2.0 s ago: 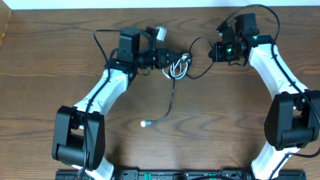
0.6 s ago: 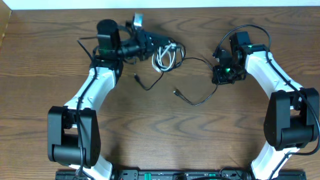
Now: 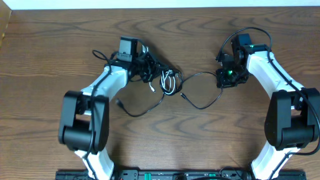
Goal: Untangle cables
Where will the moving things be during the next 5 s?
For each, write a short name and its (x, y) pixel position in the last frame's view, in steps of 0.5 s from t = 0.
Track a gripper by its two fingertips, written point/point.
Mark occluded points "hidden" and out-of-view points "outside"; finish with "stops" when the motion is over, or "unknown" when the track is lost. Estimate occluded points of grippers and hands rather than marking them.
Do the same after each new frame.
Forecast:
black cable: (178, 91) (178, 91) (178, 92) (179, 92) (179, 92) (178, 89) (176, 87) (175, 84) (181, 81) (187, 97) (187, 98)
white cable: (167, 82) (170, 82) hidden hidden hidden hidden hidden (174, 84) (181, 79) (180, 86) (180, 86)
robot's left gripper: (167, 68)/(168, 68) (159, 71)/(162, 66) (161, 82)/(168, 81) (176, 84)/(181, 87) (176, 89)/(179, 92) (181, 93)/(183, 94) (179, 84)/(180, 85) (178, 66)/(179, 66) (182, 52)/(182, 52) (181, 45)/(182, 45) (181, 58)/(182, 58)
robot's right gripper: (218, 86)/(218, 86) (218, 83)/(218, 83) (216, 80)/(216, 80) (215, 80)/(215, 80) (216, 81)/(216, 81) (213, 81)/(218, 81) (206, 80)/(213, 79) (192, 58)/(197, 56) (186, 61)/(193, 59) (189, 59)/(199, 59) (194, 71)/(204, 69)

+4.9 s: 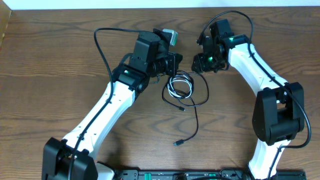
black cable: (187, 98) (187, 98) (187, 98) (191, 90) (197, 80) (199, 77) (200, 77) (206, 77) (220, 77) (231, 77) (231, 77)
white cable: (180, 86) (180, 86) (180, 86) (184, 81) (189, 74) (191, 74) (192, 76) (197, 77) (209, 79) (218, 80) (220, 80)
robot's left gripper: (181, 57)/(182, 57) (180, 59)/(182, 59) (180, 63)/(182, 63) (179, 65)/(182, 64) (178, 71)/(180, 70) (176, 75)/(184, 71) (180, 71)/(189, 67) (179, 82)/(183, 80) (180, 81)/(182, 80) (200, 83)/(210, 84) (208, 81)/(219, 86)
robot's right gripper: (193, 69)/(203, 67) (197, 79)/(201, 76) (198, 77)/(198, 77) (199, 57)/(199, 57) (197, 49)/(197, 49) (198, 45)/(198, 45) (199, 45)/(199, 45) (215, 35)/(215, 35) (241, 34)/(241, 34) (240, 36)/(240, 36) (240, 36)/(240, 36)

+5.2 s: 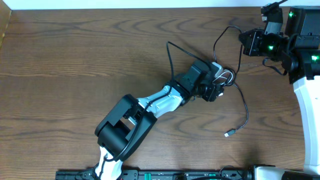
black cable: (231, 77) (233, 76) (235, 75) (237, 73) (215, 68) (194, 64) (190, 60) (190, 59) (190, 59) (186, 61) (188, 59)
white cable: (221, 80) (220, 77) (219, 75) (218, 73) (206, 67) (194, 62) (192, 51) (192, 50) (191, 49) (186, 55) (187, 51)
robot's left gripper: (213, 83)/(224, 91) (216, 83)/(227, 93) (224, 90)/(225, 91) (219, 79)/(219, 79) (206, 70)/(206, 70) (191, 54)/(192, 53) (191, 40)/(191, 40) (191, 40)/(191, 39) (190, 39)/(190, 39) (187, 46)/(191, 39) (186, 52)/(190, 48)
robot's right gripper: (240, 36)/(240, 36) (240, 36)/(240, 36) (241, 36)/(241, 36) (244, 43)/(244, 43) (226, 50)/(240, 50) (223, 39)/(233, 35) (195, 53)/(201, 44) (191, 50)/(195, 44) (188, 51)/(189, 50) (190, 46)/(191, 46) (193, 41)/(193, 41)

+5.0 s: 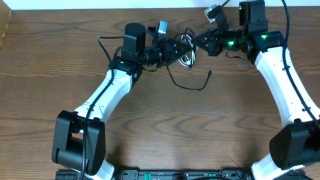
black cable: (188, 59) (187, 58) (187, 59) (187, 60) (187, 64) (190, 67) (190, 67) (189, 68) (187, 70) (185, 73) (185, 73)
white cable: (187, 51) (186, 50) (186, 51) (186, 52) hidden (188, 67) stops
robot's left gripper: (186, 52)/(190, 48) (183, 60)/(188, 57) (184, 61)/(193, 58) (187, 60)/(206, 66) (188, 60)/(206, 68) (161, 68)/(178, 65) (165, 69)/(178, 66) (174, 65)/(175, 64) (181, 57)/(182, 57) (178, 56)/(179, 56) (177, 56)/(178, 56)
robot's right gripper: (193, 41)/(193, 41) (192, 36)/(192, 36) (191, 36)/(191, 36) (193, 35)/(193, 35) (193, 35)/(193, 35) (206, 35)/(211, 34) (207, 40)/(212, 39) (206, 41)/(213, 40) (202, 46)/(211, 42) (194, 57)/(201, 51) (191, 60)/(198, 54)

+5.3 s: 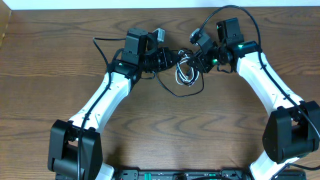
black cable: (185, 73) (184, 73) (182, 72) (178, 69) (182, 60) (178, 63) (177, 67) (176, 68) (175, 69) (175, 73) (176, 80)
white cable: (186, 69) (187, 68) (185, 68) (179, 67) (184, 55) (180, 58) (180, 62) (179, 62) (179, 62) (180, 66) (180, 73)
robot's left gripper: (180, 58)/(180, 58) (180, 58)/(181, 58) (172, 60)/(172, 60) (173, 55)/(174, 54) (183, 37)/(183, 37) (179, 42)/(179, 41) (179, 43)/(180, 42) (180, 42)/(180, 41) (180, 43)/(181, 42) (180, 57)/(181, 56) (172, 70)/(172, 69)
robot's right gripper: (187, 63)/(193, 57) (190, 67)/(192, 66) (213, 47)/(213, 47) (231, 39)/(237, 38) (198, 53)/(205, 49) (182, 56)/(186, 50) (183, 55)/(186, 50) (181, 56)/(183, 52) (181, 53)/(181, 53) (182, 52)/(182, 52) (193, 53)/(193, 53)

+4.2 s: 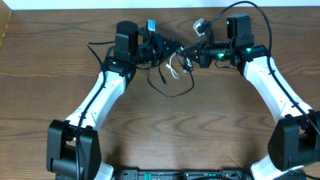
black cable: (175, 69) (176, 76) (176, 83) (177, 90) (177, 91) (177, 91) (177, 91) (177, 90) (177, 89) (178, 87) (177, 86)
white cable: (179, 62) (180, 69) (181, 76) (182, 84) (181, 84) (181, 84) (181, 83) (181, 81) (181, 78) stops
robot's left gripper: (180, 47)/(180, 46) (180, 57)/(181, 56) (170, 74)/(170, 74) (167, 84)/(168, 83) (163, 84)/(163, 83) (162, 84)/(163, 83) (162, 84)/(163, 83) (162, 84)/(163, 83) (168, 78)/(169, 77) (176, 72)/(179, 70) (187, 71)/(187, 71)
robot's right gripper: (181, 53)/(181, 53) (184, 52)/(184, 52) (193, 54)/(195, 53) (182, 67)/(186, 65) (173, 80)/(176, 80) (168, 82)/(173, 81) (169, 82)/(171, 82) (165, 83)/(168, 83) (173, 79)/(173, 79) (187, 52)/(187, 52) (194, 54)/(194, 54)

